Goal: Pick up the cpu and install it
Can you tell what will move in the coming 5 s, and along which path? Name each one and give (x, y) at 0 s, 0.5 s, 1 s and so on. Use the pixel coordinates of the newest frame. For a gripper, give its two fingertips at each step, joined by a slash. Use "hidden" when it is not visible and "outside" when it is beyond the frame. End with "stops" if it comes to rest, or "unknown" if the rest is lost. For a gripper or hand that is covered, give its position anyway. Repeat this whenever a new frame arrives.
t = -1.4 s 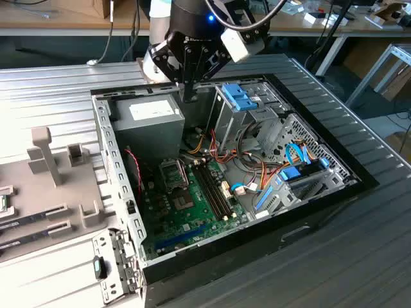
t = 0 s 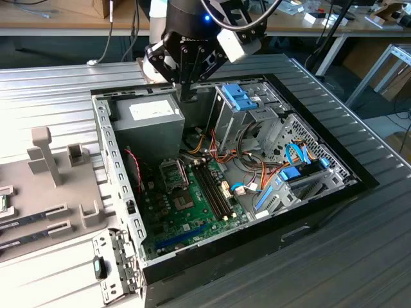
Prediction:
gripper: (183, 97)/(182, 97) (181, 97)/(180, 97) (180, 97)/(180, 97) (179, 97)/(179, 97) (178, 98)/(177, 98) (176, 98)/(175, 98) (174, 98)/(174, 98) (173, 98)/(173, 98) stops

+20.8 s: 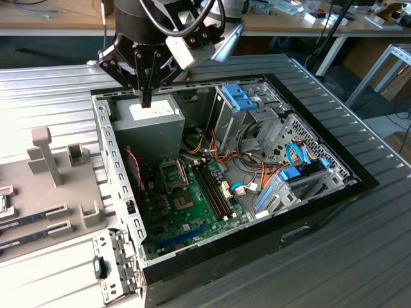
gripper: (146, 103)/(145, 103) (144, 104)/(144, 104) (143, 104)/(143, 104) (141, 104)/(141, 104) (139, 105)/(139, 105) (139, 105)/(138, 105) (138, 105)/(138, 105) (138, 105)/(137, 105) (137, 105)/(137, 105) stops

